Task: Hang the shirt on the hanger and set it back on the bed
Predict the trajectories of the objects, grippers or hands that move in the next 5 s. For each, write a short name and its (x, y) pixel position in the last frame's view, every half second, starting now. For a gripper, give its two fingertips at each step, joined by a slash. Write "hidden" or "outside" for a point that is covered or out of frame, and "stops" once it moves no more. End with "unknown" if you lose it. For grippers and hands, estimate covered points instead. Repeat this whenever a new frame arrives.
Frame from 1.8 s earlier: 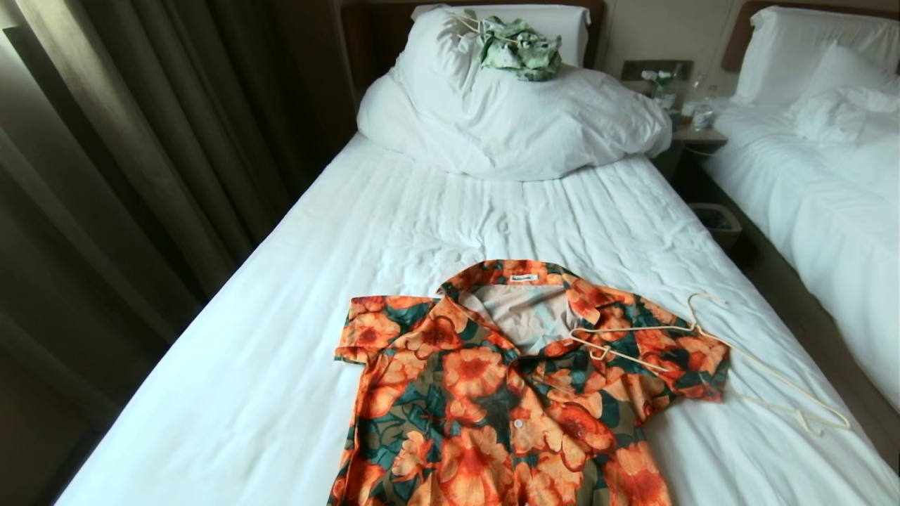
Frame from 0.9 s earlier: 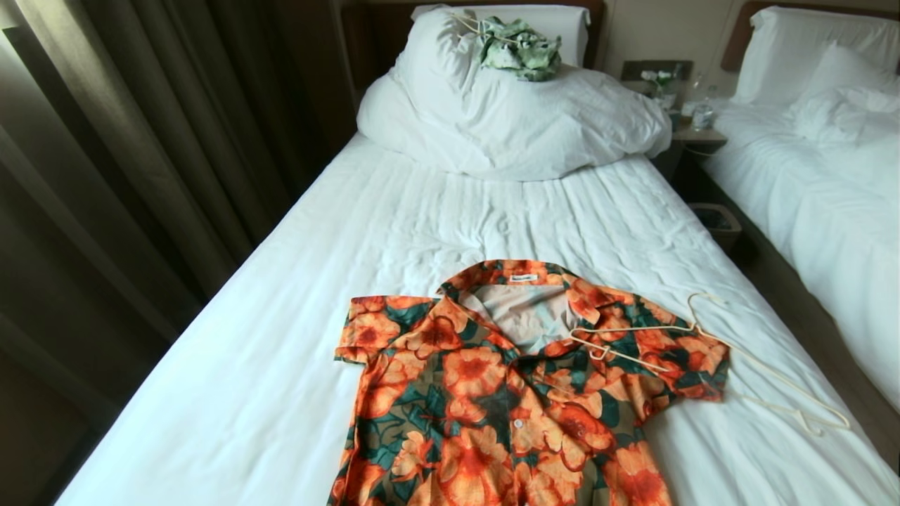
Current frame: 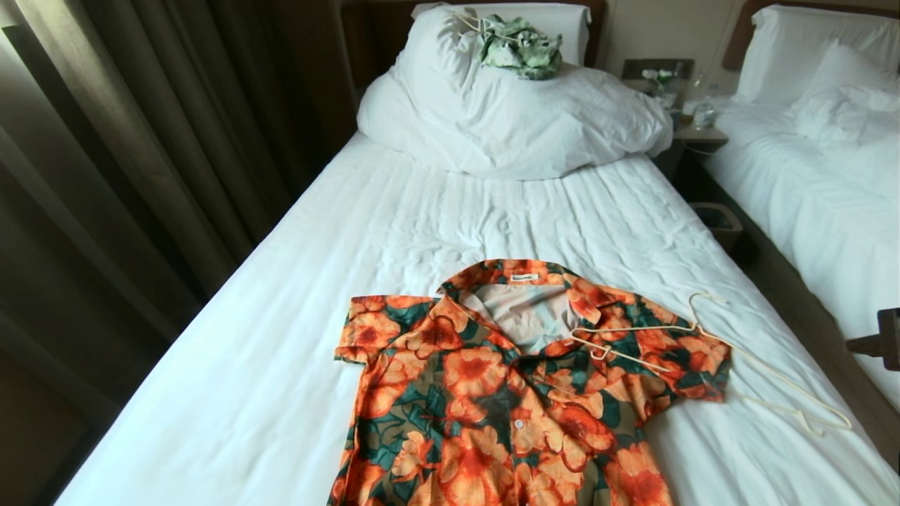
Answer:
cream wire hanger: (707, 361) (707, 361) (707, 361) (707, 361) (707, 361) (706, 363) (700, 364) (703, 373) (722, 369) (738, 362) (751, 351)
robot's right gripper: (840, 350)/(841, 350) (804, 346)/(805, 346) (794, 377)/(795, 377) (752, 364)/(761, 366) (724, 348)/(735, 353) (698, 362)/(708, 368) (692, 369)/(701, 373) (709, 381)/(711, 381) (733, 375)/(734, 375) (756, 367)/(757, 367) (779, 362)/(779, 361)

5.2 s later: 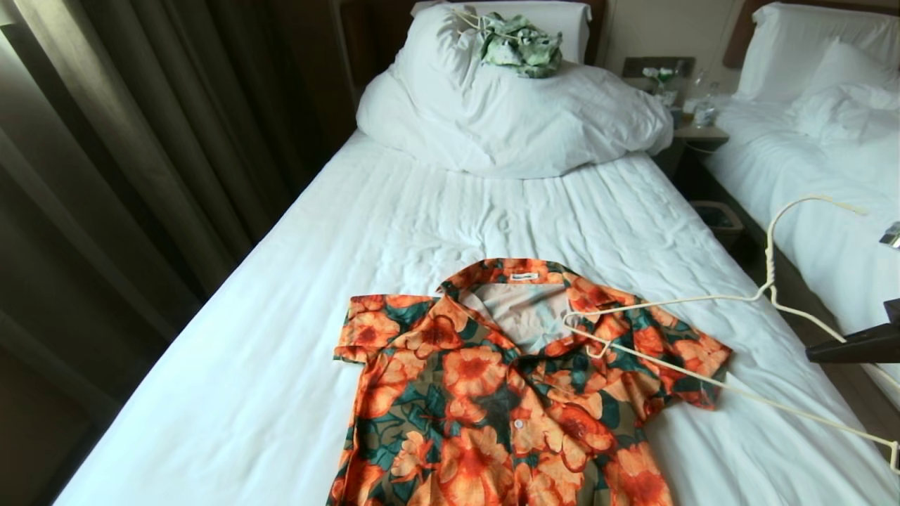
cream wire hanger: (761, 343) (784, 326) (775, 297) (795, 281) (813, 263) (820, 251) (822, 241) (822, 242) (828, 248) stops
robot's left gripper: outside outside outside outside outside (114, 450)/(115, 450) (328, 364)/(328, 365) (440, 327)/(441, 327) (455, 306)/(475, 309) (441, 309)/(480, 313) (442, 304)/(487, 309)
robot's right gripper: (796, 358)/(795, 357) (825, 344)/(824, 342) (798, 309)/(797, 306) (814, 298)/(813, 295) (843, 275)/(842, 273) (852, 263)/(851, 260) (853, 258)/(852, 256) (851, 255)/(850, 252) (857, 259)/(856, 257) stops

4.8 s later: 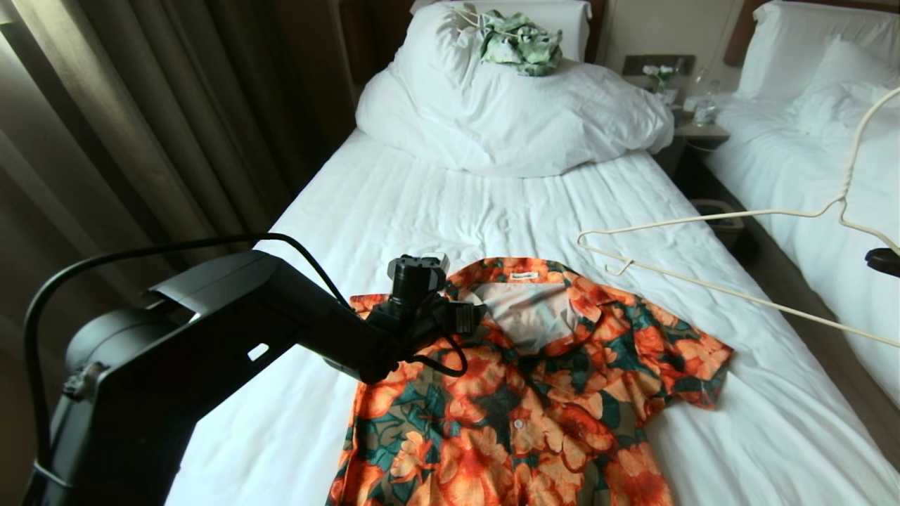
orange floral shirt: (520, 396) (520, 396) (520, 395) (521, 393) (524, 390) (530, 389) (536, 390) (550, 390) (567, 388) (571, 393) (569, 398)
cream wire hanger: (825, 252) (824, 255) (817, 264) (805, 277) (756, 292) (718, 298) (697, 298) (689, 295) (689, 295) (678, 307) (667, 318)
robot's left gripper: (442, 305)/(486, 310) (450, 303)/(485, 306) (461, 298)/(461, 298) (463, 278)/(464, 278) (501, 252)/(503, 252) (546, 245)/(548, 245) (584, 232)/(585, 232) (682, 235)/(684, 235) (758, 272)/(761, 273) (795, 285)/(798, 286) (823, 334)/(826, 335)
robot's right gripper: (858, 262)/(857, 260) (856, 264)/(855, 262) (851, 270)/(850, 268) (846, 279)/(845, 277) (799, 296)/(798, 294) (740, 304)/(739, 302) (728, 297)/(727, 295) (721, 288)/(720, 286) (723, 293)/(721, 291) (712, 314)/(711, 312) (704, 328)/(702, 325)

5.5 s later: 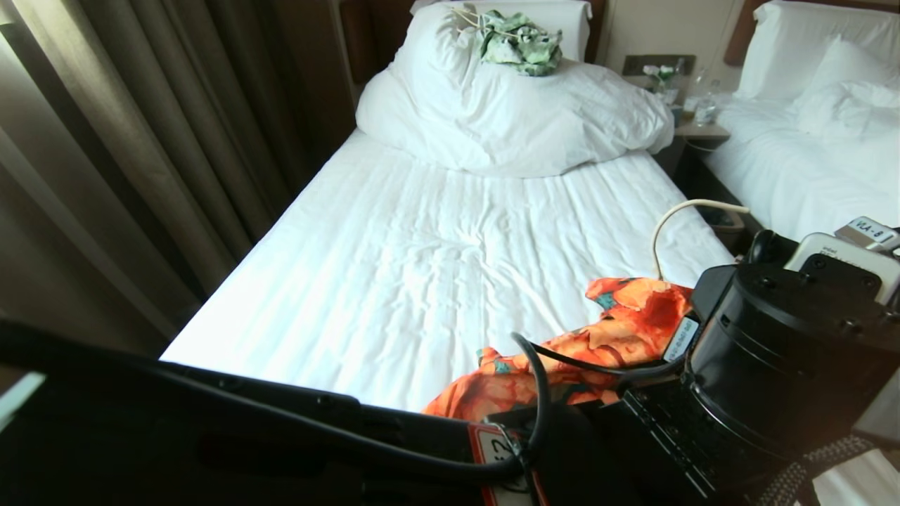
cream wire hanger: (657, 327) (660, 337) (663, 347) (666, 352) (670, 349) (672, 346) (674, 344) (673, 345) (671, 347) stops
robot's left gripper: (771, 332)/(807, 350) (712, 321)/(812, 375) (712, 329)/(844, 404) (739, 355)/(888, 449) (737, 427)/outside (688, 446)/outside (615, 427)/(625, 436) (542, 341)/(586, 374) (566, 307)/(636, 357) (586, 305)/(663, 361) (596, 314)/(674, 374)
robot's right gripper: (699, 332)/(697, 329) (703, 325)/(701, 323) (693, 340)/(692, 338) (697, 355)/(695, 352) (697, 347)/(695, 344) (699, 343)/(698, 340) (702, 343)/(700, 341) (702, 344)/(700, 342) (700, 346)/(699, 343) stops

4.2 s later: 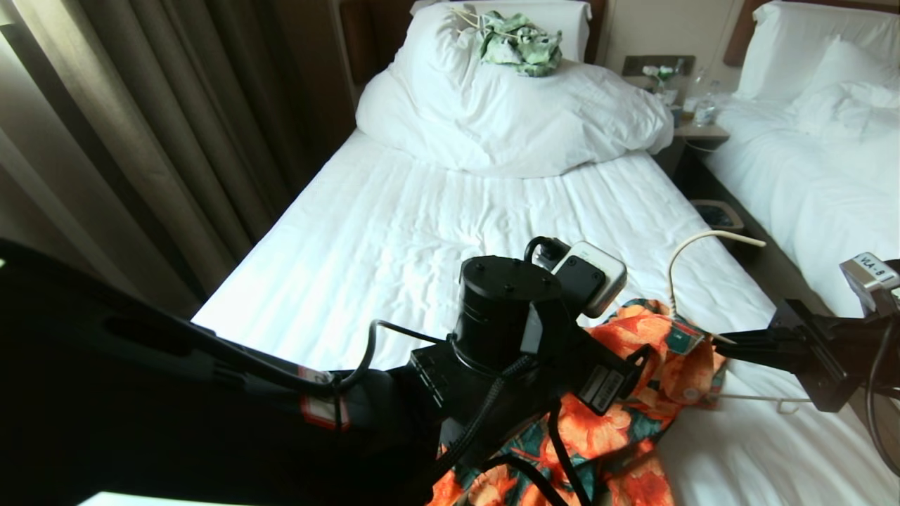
orange floral shirt: (560, 417) (560, 418) (560, 419) (559, 420) (557, 423) (557, 421) (555, 416) (554, 407) (551, 398) (547, 389) (541, 382)
cream wire hanger: (671, 347) (669, 349) (667, 351) (663, 357) (655, 368) (649, 361) (647, 346) (603, 313) (584, 288) (562, 267) (546, 245)
robot's left gripper: (575, 301)/(648, 354) (592, 309)/(669, 367) (596, 319)/(673, 379) (616, 337)/(648, 361) (626, 346)/(634, 353) (626, 340)/(634, 346) (627, 324)/(635, 331) (613, 302)/(620, 306) (597, 276)/(603, 279) (577, 253)/(584, 256) (563, 232)/(569, 235)
robot's right gripper: (700, 346)/(699, 344) (696, 349)/(695, 347) (697, 352)/(695, 349) (697, 352)/(696, 350) (700, 352)/(700, 351) (709, 377)/(695, 348) (798, 390)/(765, 339) (861, 391)/(845, 364) (897, 404)/(897, 404) outside (872, 346)/(872, 346)

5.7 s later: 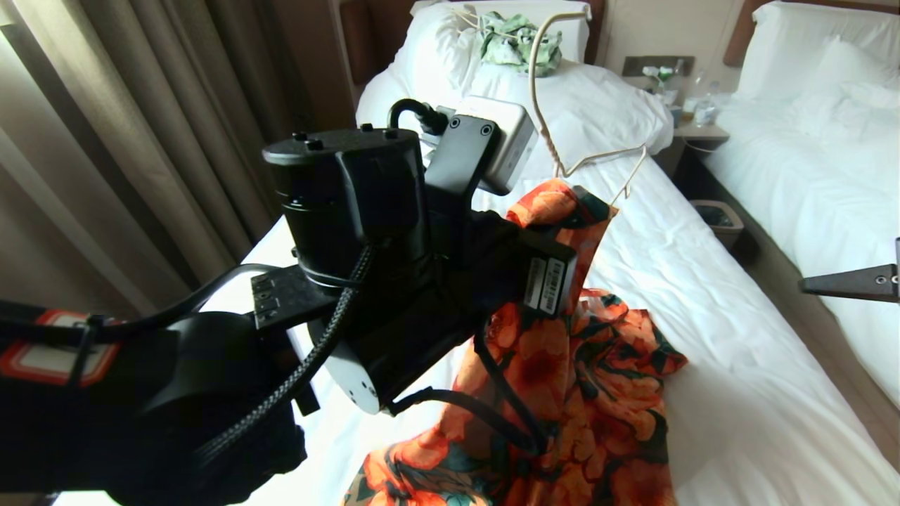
orange floral shirt: (532, 374) (532, 378) (531, 378) (530, 376) (528, 372) (526, 370) (526, 378) (530, 397) (535, 407) (542, 408) (547, 406)
cream wire hanger: (532, 229) (534, 239) (528, 243) (518, 238) (512, 231) (505, 226) (500, 251) (497, 308) (498, 339) (509, 352) (520, 363)
robot's left gripper: (551, 219)/(558, 222) (551, 230)/(558, 233) (540, 230)/(547, 232) (539, 222)/(545, 224) (534, 216)/(540, 218) (527, 208)/(533, 210) (519, 238)/(525, 240) (515, 303)/(521, 306) (510, 341)/(516, 344) (525, 366)/(531, 370) (528, 379)/(534, 382)
robot's right gripper: (785, 289)/(786, 290) (683, 301)/(684, 301) (635, 294)/(652, 303) (596, 304)/(635, 321) (556, 301)/(605, 313) (552, 300)/(595, 309) (577, 289)/(578, 289) (612, 281)/(613, 282) (619, 271)/(619, 272) (623, 261)/(624, 261) (626, 250)/(627, 250)

